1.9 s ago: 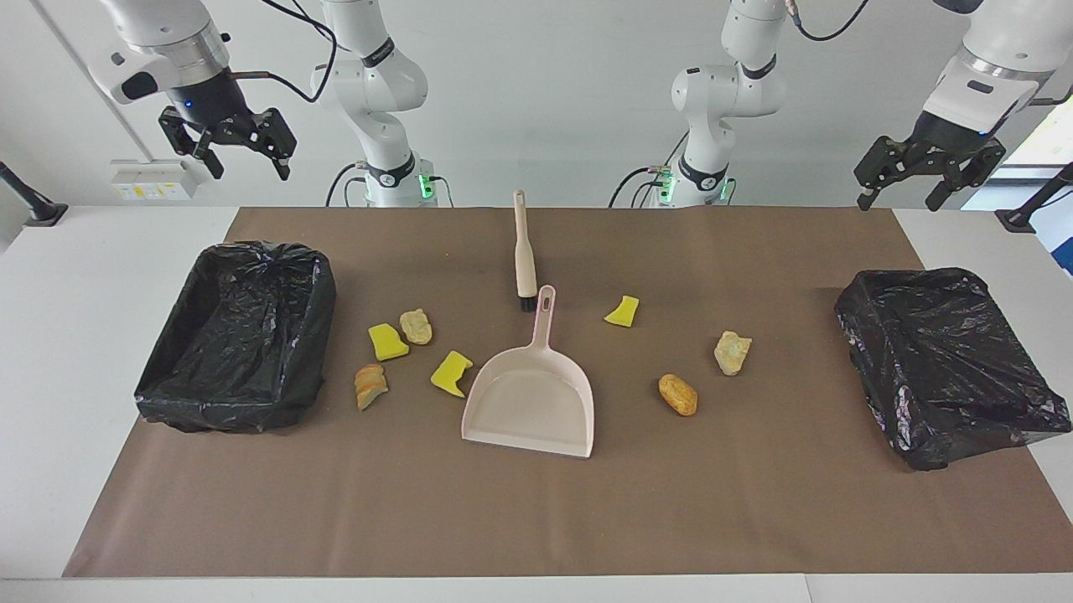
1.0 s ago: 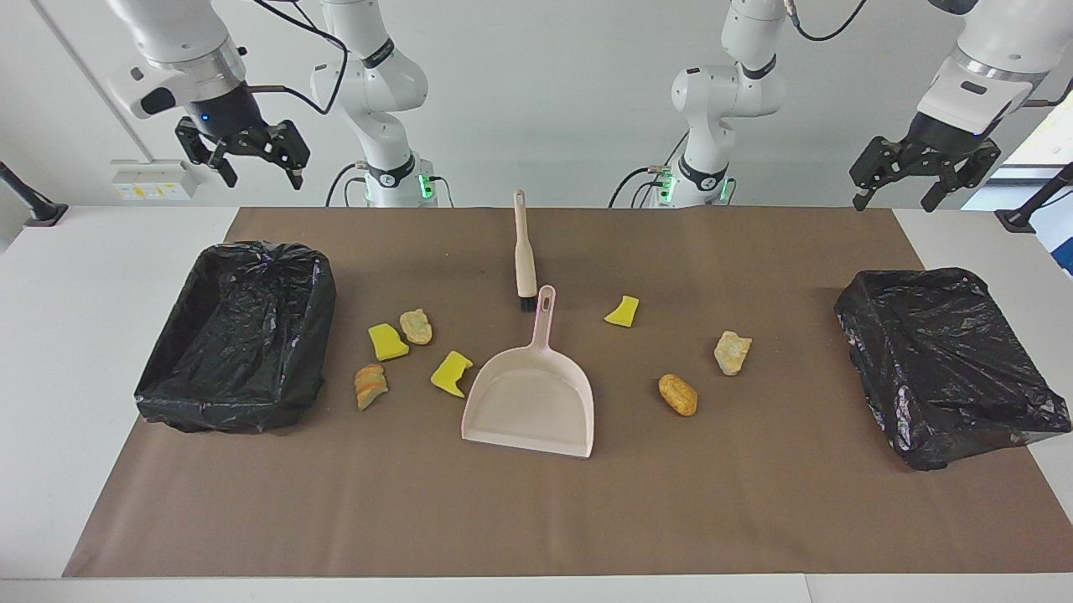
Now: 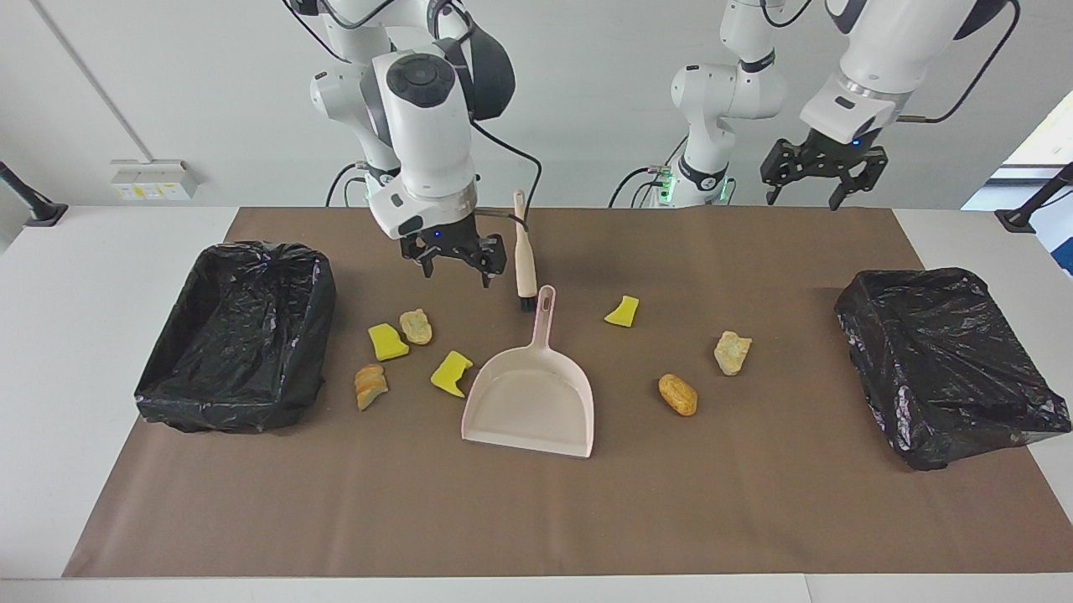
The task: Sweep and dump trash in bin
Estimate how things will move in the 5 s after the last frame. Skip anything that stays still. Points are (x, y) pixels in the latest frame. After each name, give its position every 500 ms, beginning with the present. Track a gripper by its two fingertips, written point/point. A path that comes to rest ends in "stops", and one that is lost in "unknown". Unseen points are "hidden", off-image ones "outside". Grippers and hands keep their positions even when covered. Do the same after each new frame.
pink dustpan: (530, 392) (530, 392) (530, 392) (530, 392) (530, 392) (530, 392) (530, 392) (530, 392) (528, 394) (538, 396) (506, 379)
beige hand brush: (523, 256) (523, 256) hidden hidden hidden hidden hidden hidden hidden (680, 277) (757, 329)
robot's left gripper: (771, 201)/(829, 205) (666, 197)/(716, 201) (581, 194)/(626, 198) (526, 201)/(567, 206) (508, 211)/(547, 217) (504, 223)/(540, 228) (513, 227)/(535, 229) (528, 220)/(539, 222) (600, 206)/(611, 206) (666, 235)/(678, 234) (744, 285)/(758, 284)
robot's right gripper: (432, 275)/(485, 284) (477, 310)/(526, 318) (512, 321)/(559, 326) (520, 327)/(565, 333) (521, 324)/(559, 329) (524, 320)/(559, 324) (530, 310)/(563, 314) (529, 308)/(561, 313) (535, 312)/(551, 314) (533, 315)/(549, 315) (472, 297)/(488, 292)

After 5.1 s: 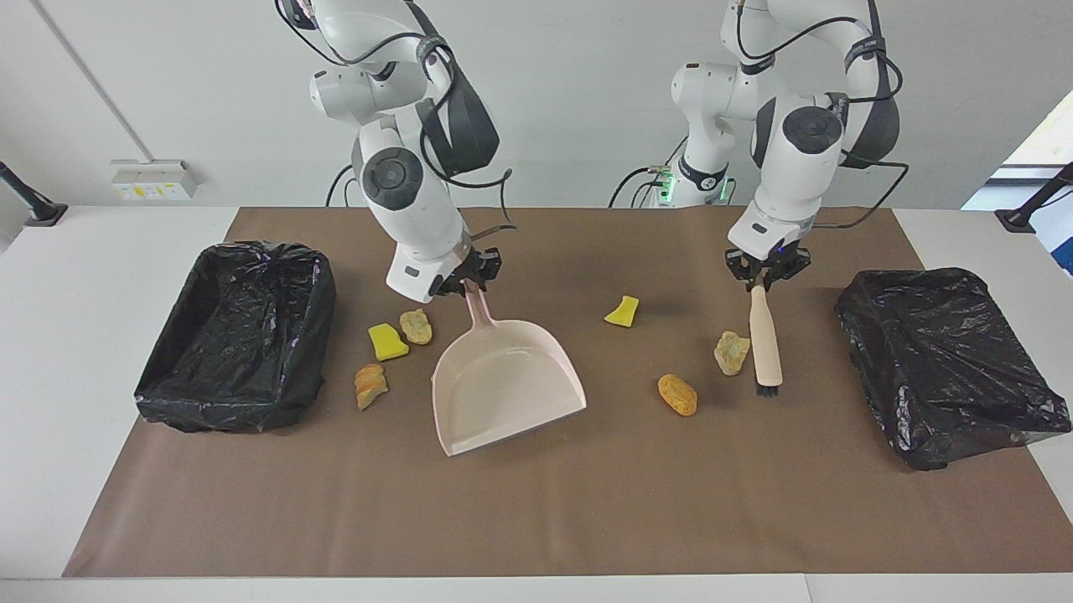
pink dustpan: (501, 377) (484, 342) (492, 312) (502, 296) (508, 298) (521, 304) (529, 309) stops
beige hand brush: (765, 335) (777, 356) (711, 328) (666, 311) (685, 330) (721, 377) (693, 373) (627, 337) (569, 298) (642, 282) (673, 266)
yellow sponge piece: (622, 312) (622, 312) (622, 312) (619, 311) (617, 310) (617, 310) (617, 310) (617, 307) (607, 293) stops
pale bread chunk: (731, 352) (731, 352) (682, 328) (646, 315) (648, 319) (650, 320) (653, 322) (650, 315) stops
orange oval bread roll: (677, 395) (677, 395) (677, 395) (677, 395) (677, 395) (677, 395) (655, 376) (606, 338) (530, 290) stops
robot's left gripper: (751, 290)/(765, 290) (781, 312)/(794, 315) (717, 292)/(729, 296) (661, 265)/(673, 269) (691, 280)/(703, 284) (754, 341)/(767, 348) (718, 336)/(729, 343) (648, 299)/(659, 305) (587, 261)/(597, 267) (640, 239)/(652, 240) (653, 229)/(663, 225)
robot's right gripper: (463, 292)/(479, 286) (413, 271)/(428, 262) (402, 277)/(411, 264) (417, 273)/(423, 260) (428, 275)/(434, 262) (445, 277)/(451, 265) (453, 287)/(459, 275) stops

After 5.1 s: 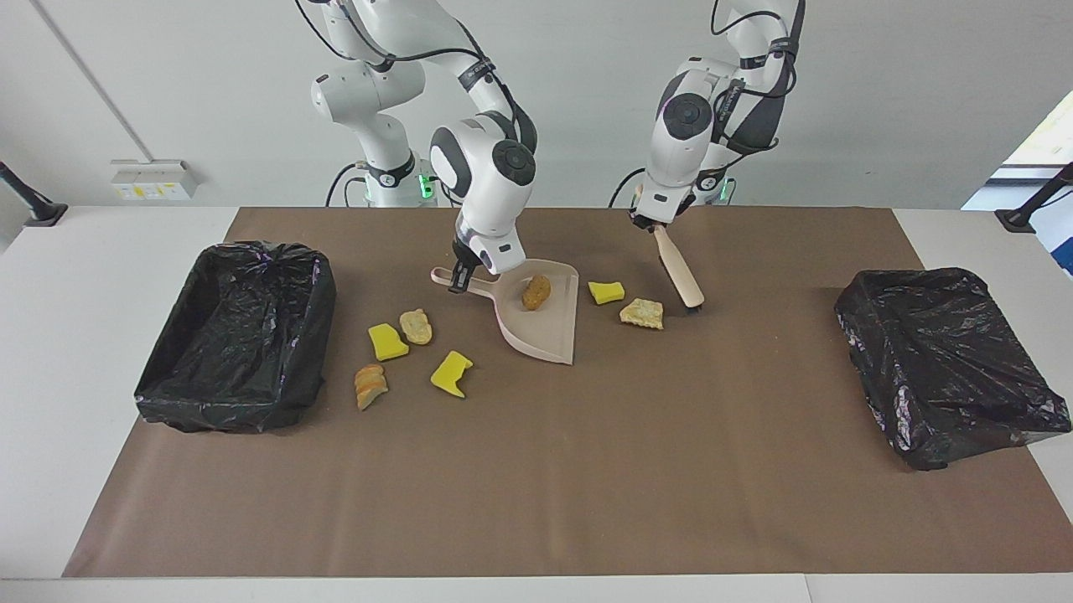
pink dustpan: (530, 307) (530, 307) (528, 307) (528, 308) (517, 309) (479, 305) (359, 302) (234, 292) (188, 296) (153, 300) (142, 298)
beige hand brush: (676, 265) (619, 282) (568, 283) (599, 270) (614, 260) (615, 255) (612, 248) (581, 233) stops
yellow sponge piece: (607, 293) (594, 293) (545, 290) (544, 291) (535, 291) (500, 284) (391, 277) (270, 269) (246, 277) (235, 288) (256, 305)
pale bread chunk: (642, 313) (606, 326) (541, 332) (539, 334) (525, 336) (481, 333) (356, 330) (221, 319) (188, 323) (166, 328) (164, 330)
orange oval bread roll: (535, 293) (534, 293) (526, 293) (525, 294) (513, 294) (474, 288) (359, 280) (236, 272) (213, 278) (209, 287) (289, 306)
robot's left gripper: (648, 230)/(659, 226) (594, 249)/(604, 247) (555, 244)/(566, 245) (582, 234)/(594, 234) (610, 217)/(621, 217) (604, 218)/(615, 218) (598, 213)/(610, 212) (568, 200)/(579, 199) (561, 198)/(571, 198) (561, 204)/(574, 204) (556, 212)/(593, 211)
robot's right gripper: (454, 291)/(457, 279) (454, 291)/(457, 279) (454, 291)/(457, 279) (454, 291)/(457, 279) (443, 294)/(447, 282) (387, 282)/(394, 269) (263, 274)/(273, 260) (130, 260)/(143, 246) (33, 252)/(46, 238) (28, 272)/(37, 257) (15, 277)/(20, 260)

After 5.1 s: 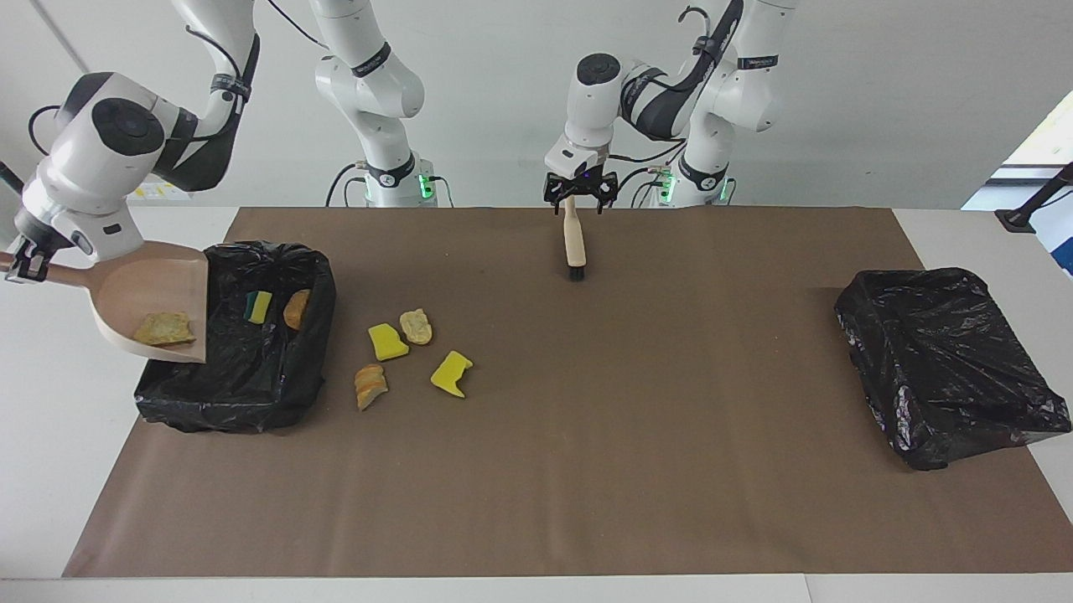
pink dustpan: (141, 298) (142, 298) (144, 278) (200, 296) (263, 332) (341, 363) (448, 387) (541, 392) (584, 393) stops
yellow sponge piece: (258, 307) (255, 310) (239, 309) hidden hidden (235, 308) stops
pale bread chunk: (164, 330) (234, 339) (255, 322) hidden hidden hidden (260, 317) stops
robot's left gripper: (556, 212)/(595, 211) (595, 209)/(642, 213) (651, 192)/(705, 198) (703, 181)/(761, 189) (712, 181)/(772, 190) (717, 181)/(777, 189) (719, 181)/(779, 189) (734, 185)/(794, 191) (738, 185)/(797, 191) (740, 190)/(800, 197) (751, 207)/(811, 213)
robot's right gripper: (14, 277)/(19, 261) (17, 282)/(18, 264) (3, 252)/(9, 235) (82, 228)/(100, 216) (177, 251)/(199, 244) (294, 277)/(315, 273) (430, 298)/(448, 297) (531, 304)/(547, 303) (576, 313)/(591, 312) (576, 314)/(591, 314) (552, 301)/(596, 298)

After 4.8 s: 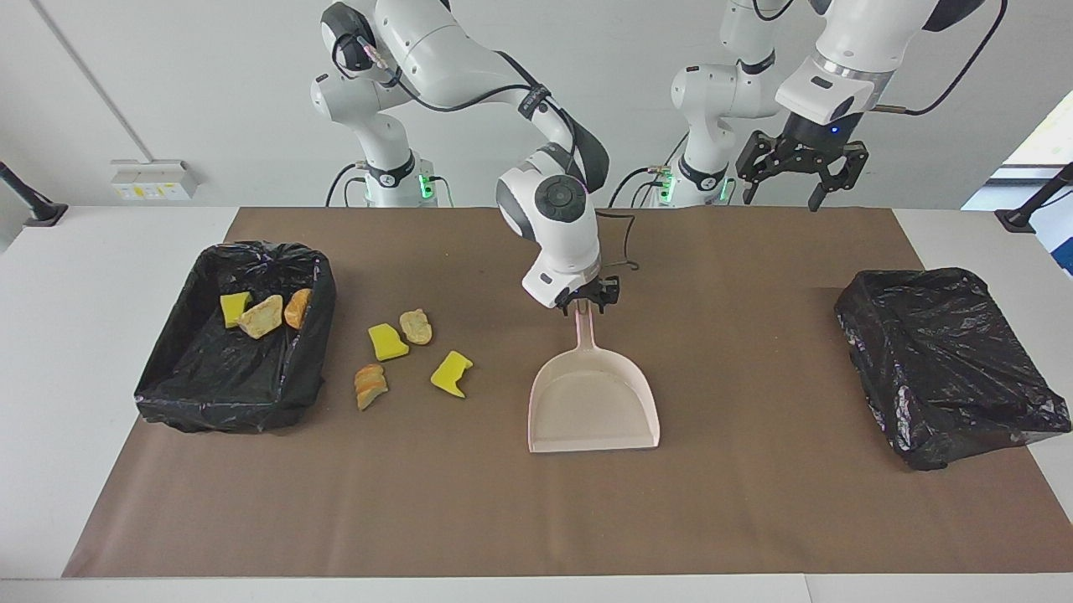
pink dustpan: (592, 392) (592, 392) (592, 392) (592, 392) (592, 392) (592, 392) (592, 392) (588, 397) (599, 407) (594, 392) (586, 369)
beige hand brush: hidden (573, 230) (573, 230) (573, 230) (573, 230) (573, 230) (573, 230) (514, 231) (438, 278) (374, 322) (395, 327)
yellow sponge block: (387, 342) (387, 342) (387, 342) (387, 342) (387, 342) (387, 342) (387, 342) (387, 342) (387, 342) (387, 342) (410, 331)
robot's left gripper: (750, 201)/(811, 207) (746, 227)/(807, 233) (691, 277)/(749, 288) (604, 322)/(655, 332) (570, 320)/(615, 329) (571, 326)/(613, 334) (573, 332)/(606, 339) (583, 338)/(598, 341) (608, 346)/(624, 351) (633, 344)/(645, 354) (633, 330)/(640, 343)
robot's right gripper: (567, 312)/(599, 310) (515, 247)/(563, 246) (529, 188)/(572, 185) (547, 196)/(585, 194) (551, 194)/(587, 193) (564, 198)/(577, 197) (564, 198)/(575, 198) (515, 189)/(526, 190) (437, 235)/(449, 238) (352, 280)/(365, 281) (381, 282)/(393, 281)

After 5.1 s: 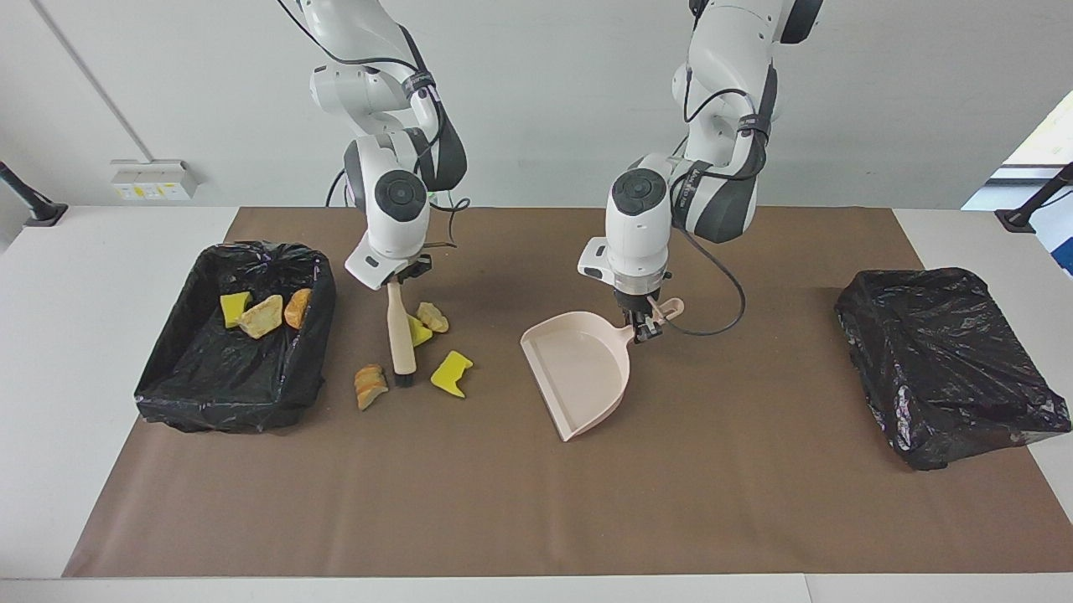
pink dustpan: (585, 367) (580, 343) (576, 334) (568, 315) stops
beige hand brush: (399, 327) (431, 322) (396, 304) (434, 295) (493, 284) (496, 277) (405, 328) (353, 373) (424, 362) (484, 318) (497, 297)
small tan bread piece: (433, 317) (453, 301) (454, 300) (459, 300) (493, 303) hidden (498, 301) (498, 301) (498, 301) (505, 292) (511, 290)
yellow sponge block: (412, 330) (458, 317) (458, 318) (463, 321) (525, 315) (531, 318) (531, 318) (531, 318) (531, 318) (545, 309) (559, 303)
notched yellow sponge piece: (451, 373) (465, 375) (466, 375) (466, 375) (466, 375) (466, 375) (466, 375) (466, 375) (475, 378) (559, 334) (586, 319)
brown croissant piece: (369, 385) (369, 385) (369, 385) (369, 385) (369, 385) (369, 385) (369, 385) (370, 385) (445, 363) (508, 320) (532, 302)
robot's left gripper: (631, 328)/(639, 340) (627, 307)/(634, 319) (624, 301)/(630, 313) (613, 285)/(617, 296) (617, 278)/(622, 289) stops
robot's right gripper: (387, 281)/(399, 280) (424, 276)/(436, 275) (397, 251)/(409, 252) (432, 246)/(444, 246) (489, 239)/(500, 238) (506, 229)/(516, 227) (397, 275)/(410, 274) (320, 331)/(334, 331) (401, 317)/(414, 315) (468, 277)/(479, 273) (497, 249)/(507, 244)

